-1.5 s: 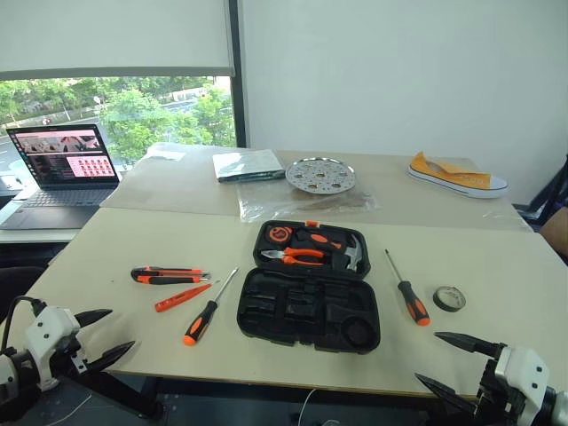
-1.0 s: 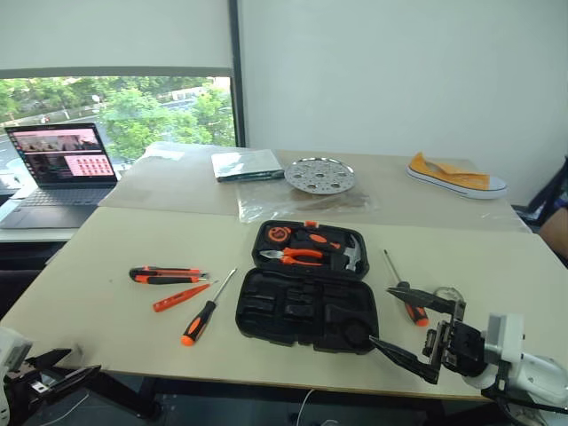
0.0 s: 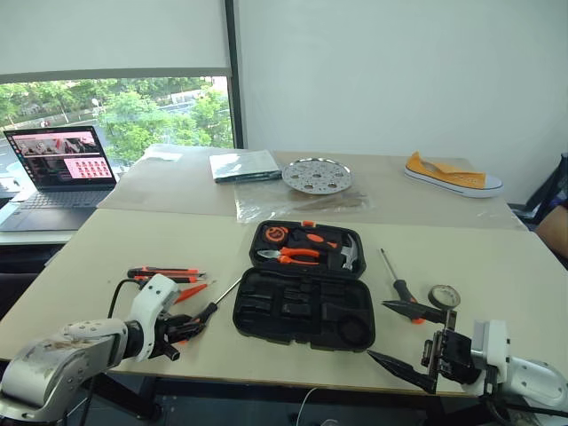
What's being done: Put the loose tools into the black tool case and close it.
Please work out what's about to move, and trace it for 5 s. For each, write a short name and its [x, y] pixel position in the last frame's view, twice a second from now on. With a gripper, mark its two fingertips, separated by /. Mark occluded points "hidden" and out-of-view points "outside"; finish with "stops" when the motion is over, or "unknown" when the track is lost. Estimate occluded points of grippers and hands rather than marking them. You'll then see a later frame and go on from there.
black and orange screwdriver: [207, 313] [241, 300] [276, 287] [290, 281] [291, 282] [294, 283] [296, 285] [296, 286] [296, 287] [293, 286] [291, 286]
black and orange screwdriver: [405, 293] [407, 294] [410, 294] [412, 295] [413, 296] [416, 297] [418, 299] [417, 298] [416, 297] [385, 291] [330, 283]
orange and black utility knife: [166, 276] [168, 275] [170, 275] [172, 274] [174, 273] [179, 274] [182, 275] [178, 276] [174, 277] [171, 277] [169, 278]
roll of black tape: [444, 297] [447, 298] [450, 300] [452, 300] [453, 301] [457, 303] [459, 305] [458, 303] [456, 302] hidden [449, 299]
black tool case: [305, 287] [308, 287] [311, 287] [313, 288] [314, 289] [317, 290] [319, 291] [318, 292] [317, 292] [314, 291] [311, 289]
left gripper: [194, 318]/[205, 326] [229, 301]/[233, 310] [264, 284]/[261, 294] [286, 278]/[282, 286] [295, 280]/[293, 285] [294, 280]/[291, 285] [285, 281]/[284, 292] [254, 282]/[256, 307] [223, 282]/[229, 321] [218, 285]/[225, 326] [221, 288]/[228, 330]
right gripper: [382, 303]/[367, 351] [399, 301]/[379, 342] [417, 299]/[391, 334] [417, 303]/[389, 335] [408, 307]/[382, 340] [413, 308]/[385, 340] [424, 309]/[396, 337] [429, 305]/[406, 324] [434, 302]/[415, 311] [396, 293]/[390, 303] [347, 280]/[349, 295]

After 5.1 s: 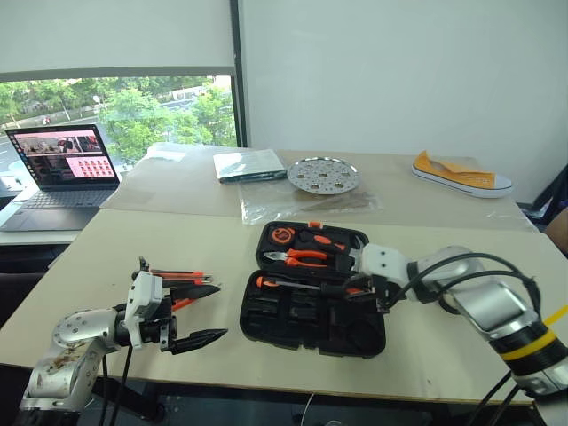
black and orange screwdriver: [329, 289] [328, 294] [326, 299] [325, 304] [324, 305] [327, 305] [327, 302] [328, 304] stops
orange voltage tester pen: [185, 300] [183, 301] [181, 302] [179, 303] [178, 303] [181, 302] [186, 297] [186, 298] [212, 299] [256, 299] [282, 300]
left gripper: [221, 288]/[228, 330] [219, 287]/[227, 328] [217, 286]/[225, 326] [215, 286]/[223, 326] [199, 291]/[211, 328] [141, 298]/[163, 326] [126, 292]/[149, 316] [164, 290]/[179, 309] [209, 292]/[212, 302] [250, 293]/[250, 303] [276, 295]/[273, 305]
right gripper: [343, 283]/[344, 297] [340, 286]/[340, 300] [336, 289]/[335, 303] [331, 293]/[328, 305] [321, 293]/[320, 300] [342, 277]/[338, 297] [382, 289]/[368, 331] [375, 286]/[360, 327] [380, 290]/[363, 330] [389, 296]/[370, 337] [393, 301]/[372, 341]

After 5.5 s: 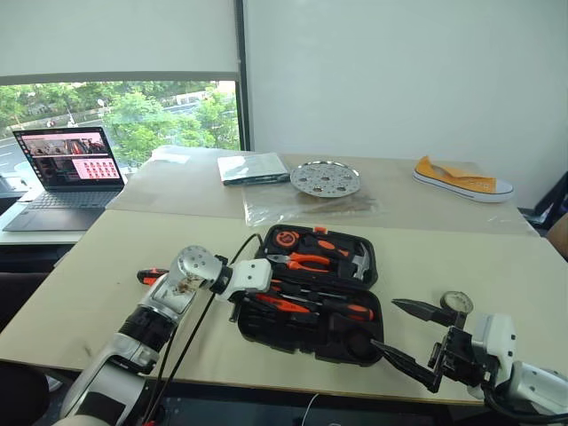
orange and black utility knife: [176, 278] [176, 278] [176, 278] [175, 278] [174, 279] [173, 280] [166, 283] [168, 285] [174, 284] [200, 290] [262, 313]
left gripper: [279, 297]/[276, 310] [281, 298]/[279, 307] [269, 299]/[269, 305] [198, 302]/[211, 315] [128, 306]/[154, 325] [119, 294]/[143, 315] [174, 263]/[185, 291] [179, 275]/[185, 301] [179, 272]/[188, 295] [206, 280]/[210, 298] [264, 305]/[263, 323]

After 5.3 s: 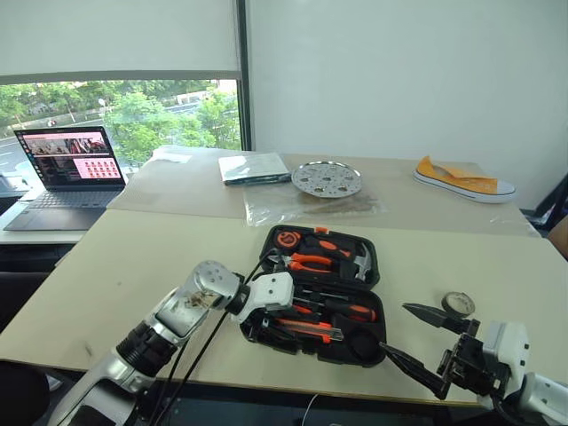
orange and black utility knife: [300, 328] [301, 330] [301, 338] stops
roll of black tape: [458, 304] [460, 306] [460, 305] [460, 305] [459, 305] [457, 304] [460, 304] [459, 303] [450, 302] [398, 329] [374, 346]
left gripper: [298, 320]/[296, 338] [302, 318]/[299, 341] [300, 325]/[295, 334] [295, 326]/[291, 331] [279, 313]/[278, 328] [249, 290]/[253, 324] [224, 274]/[230, 312] [237, 274]/[240, 317] [245, 278]/[247, 322] [246, 285]/[248, 329] [245, 286]/[248, 329]
right gripper: [402, 305]/[379, 343] [403, 304]/[379, 340] [402, 304]/[378, 339] [402, 306]/[377, 340] [428, 323]/[400, 356] [473, 353]/[439, 383] [471, 303]/[444, 334] [458, 298]/[442, 318] [444, 303]/[438, 311] [394, 333]/[388, 341] [371, 346]/[367, 361]

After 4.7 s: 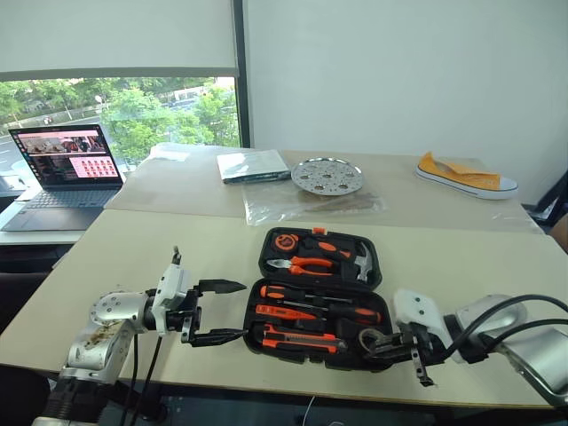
black and orange screwdriver: [296, 295] [299, 296] [298, 296] [294, 299] [293, 300] [292, 301] [292, 300] [291, 292] [288, 284] hidden hidden
black and orange screwdriver: [339, 311] [341, 311] [340, 311] [337, 315] [336, 316] [335, 317] [335, 316] [333, 305] [328, 295] hidden hidden
orange voltage tester pen: [287, 313] [289, 313] [288, 313] [285, 317] [283, 319] [283, 319] [282, 318] [282, 309] [279, 300] hidden hidden
orange and black utility knife: [300, 339] [302, 340] [301, 339] [298, 344] [297, 347] [297, 347] [297, 346] [297, 333] [292, 324] hidden hidden
roll of black tape: [374, 343] [374, 347] [373, 348] [372, 352] [370, 354] [370, 354] [370, 353] [368, 338] [359, 329] hidden hidden
black tool case: [319, 300] [321, 301] [320, 300] [318, 303] [316, 305] [316, 305] [316, 304] [315, 292] [312, 285] [309, 296] [306, 308]
left gripper: [247, 288]/[248, 332] [243, 282]/[247, 324] [245, 277]/[248, 296] [254, 283]/[255, 288] [239, 271]/[248, 281] [242, 261]/[251, 271] [263, 262]/[263, 267] [257, 256]/[257, 260] [249, 254]/[248, 259] [254, 257]/[253, 262] [258, 261]/[257, 266]
right gripper: [370, 347]/[364, 357] [371, 340]/[370, 361] [377, 304]/[378, 317] [375, 292]/[374, 296] [394, 275]/[386, 282] [390, 266]/[382, 274] [364, 273]/[364, 278] [367, 266]/[367, 270] [376, 271]/[372, 276] [367, 312]/[365, 316] [359, 353]/[357, 357]

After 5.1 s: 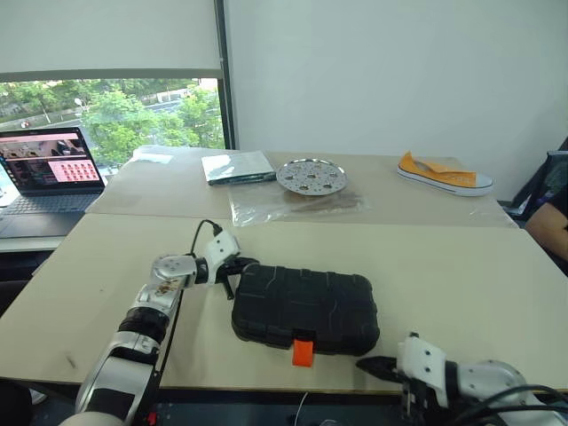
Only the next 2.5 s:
black tool case: [305, 310] [314, 298] [317, 294] [315, 293] [312, 291] [309, 289]
left gripper: [259, 262]/[258, 266] [245, 260]/[245, 264] [273, 261]/[274, 265] [295, 268]/[297, 272] [298, 272]/[298, 276] [301, 276]/[300, 280]
right gripper: [358, 361]/[356, 365] [361, 328]/[359, 332] [357, 337]/[355, 341] [344, 342]/[342, 346] [334, 331]/[333, 335] [325, 319]/[323, 324]

